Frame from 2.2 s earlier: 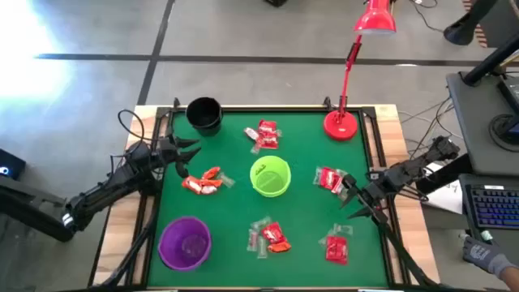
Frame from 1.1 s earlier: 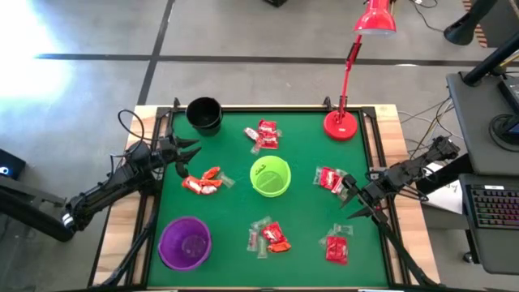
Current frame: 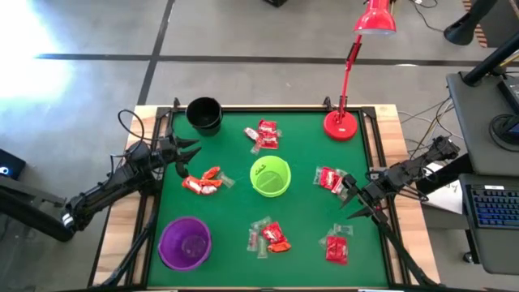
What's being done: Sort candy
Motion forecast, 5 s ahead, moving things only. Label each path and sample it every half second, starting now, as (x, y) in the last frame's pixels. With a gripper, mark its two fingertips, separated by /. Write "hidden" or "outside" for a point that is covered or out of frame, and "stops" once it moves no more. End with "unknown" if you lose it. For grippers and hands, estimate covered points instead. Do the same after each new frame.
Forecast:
robot's left gripper: (200, 141)/(202, 147) (200, 141)/(202, 147) (200, 141)/(202, 147) (200, 141)/(202, 146) (197, 135)/(199, 140) (194, 131)/(197, 136) (195, 130)/(197, 134) (194, 128)/(197, 132) (195, 126)/(199, 132) (194, 129)/(198, 135) (193, 133)/(197, 139)
robot's right gripper: (344, 220)/(338, 212) (344, 220)/(338, 212) (336, 198)/(333, 190) (332, 178)/(332, 178) (332, 167)/(332, 167) (332, 166)/(332, 166) (331, 167)/(331, 167) (331, 168)/(331, 167) (331, 168)/(331, 167) (332, 166)/(332, 166) (343, 149)/(343, 149)

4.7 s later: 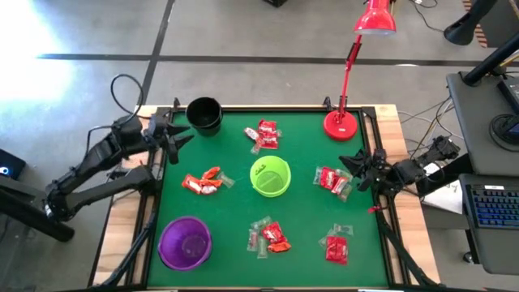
orange wrapped candy: (211, 173) (211, 173) (211, 173) (211, 173) (211, 173) (211, 173) (211, 172) (212, 166) (209, 142) (200, 113) (201, 108)
robot's left gripper: (192, 128)/(195, 135) (194, 140)/(198, 145) (201, 151)/(204, 156) (203, 160)/(207, 166) (213, 166)/(215, 173) (211, 167)/(214, 173) (209, 168)/(211, 172) (213, 170)/(213, 170) (212, 141)/(213, 141) (198, 110)/(198, 110) (201, 109)/(201, 110)
robot's right gripper: (336, 159)/(336, 159) (349, 137)/(349, 137) (360, 123)/(360, 123) (368, 114)/(368, 114) (369, 114)/(369, 113) (369, 114)/(369, 114) (368, 114)/(368, 114) (367, 115)/(367, 115) (367, 115)/(367, 115) (365, 117)/(365, 116) (362, 119)/(362, 119)

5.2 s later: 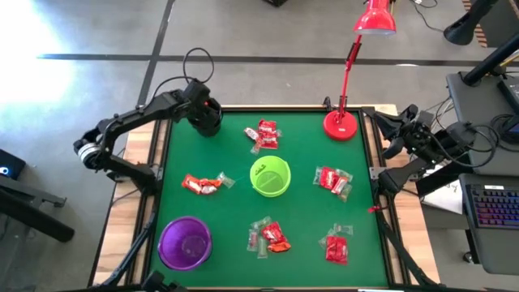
robot's left gripper: (203, 109)/(204, 110) (204, 107)/(208, 110) (212, 109)/(215, 112) (208, 104)/(211, 107) (207, 105)/(210, 109) (207, 106)/(210, 109) (206, 110)/(209, 114) (206, 111)/(209, 114) (205, 113)/(208, 116) (203, 115)/(206, 119) (203, 117)/(206, 120)
robot's right gripper: (361, 120)/(361, 120) (357, 123)/(357, 123) (354, 126)/(354, 126) (343, 140)/(347, 134) (343, 152)/(349, 148) (342, 164)/(349, 160) (346, 165)/(352, 160) (341, 163)/(346, 156) (339, 173)/(341, 165) (339, 169)/(342, 162) (343, 172)/(347, 166)

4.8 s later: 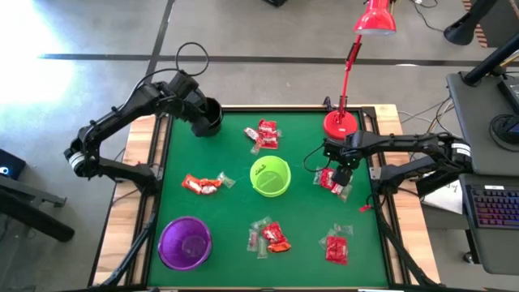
clear wrapped candy: (344, 175) (344, 175) (343, 175) (342, 175) (341, 174) hidden hidden hidden hidden hidden (271, 178)
robot's right gripper: (343, 172)/(347, 165) (340, 173)/(344, 167) (340, 176)/(344, 170) (340, 177)/(341, 174) (339, 171)/(339, 171) (321, 157)/(321, 157) (298, 145)/(298, 145) (280, 161)/(280, 161) (273, 163)/(273, 163) (272, 167)/(273, 162) (273, 148)/(276, 141)

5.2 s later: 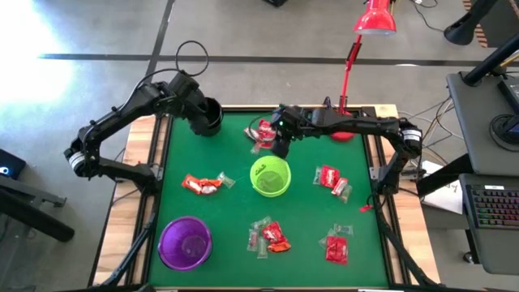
robot's left gripper: (197, 111)/(201, 115) (197, 102)/(201, 105) (192, 94)/(196, 97) (192, 96)/(196, 99) (186, 88)/(191, 91) (185, 83)/(189, 86) (183, 75)/(188, 79) (181, 82)/(186, 85) (182, 81)/(186, 85) (193, 91)/(197, 94) (204, 94)/(207, 98)
robot's right gripper: (276, 136)/(280, 130) (284, 117)/(289, 112) (280, 106)/(285, 102) (276, 99)/(281, 94) (271, 93)/(276, 89) (269, 86)/(275, 82) (275, 84)/(281, 79) (276, 87)/(281, 82) (276, 90)/(282, 84) (278, 90)/(284, 83) (275, 93)/(280, 86)

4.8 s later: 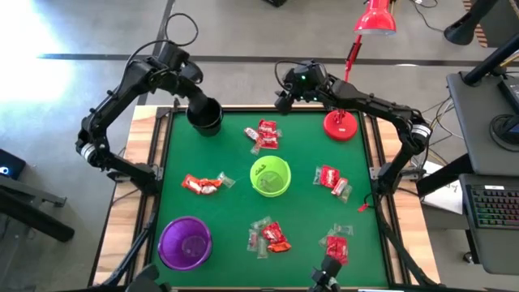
robot's left gripper: (203, 93)/(206, 97) (208, 97)/(210, 101) (207, 107)/(209, 111) (206, 112)/(208, 115) (204, 121)/(206, 125) (206, 122)/(208, 125) (206, 122)/(208, 126) (205, 120)/(207, 124) (203, 116)/(205, 120) stops
robot's right gripper: (276, 92)/(281, 85) (280, 99)/(285, 92) (290, 105)/(295, 98) (284, 104)/(289, 97) (273, 116)/(278, 111) (272, 134)/(275, 129) (272, 140)/(274, 134) (271, 141)/(272, 134) (271, 143)/(273, 137) (273, 144)/(274, 141) (272, 144)/(273, 142)

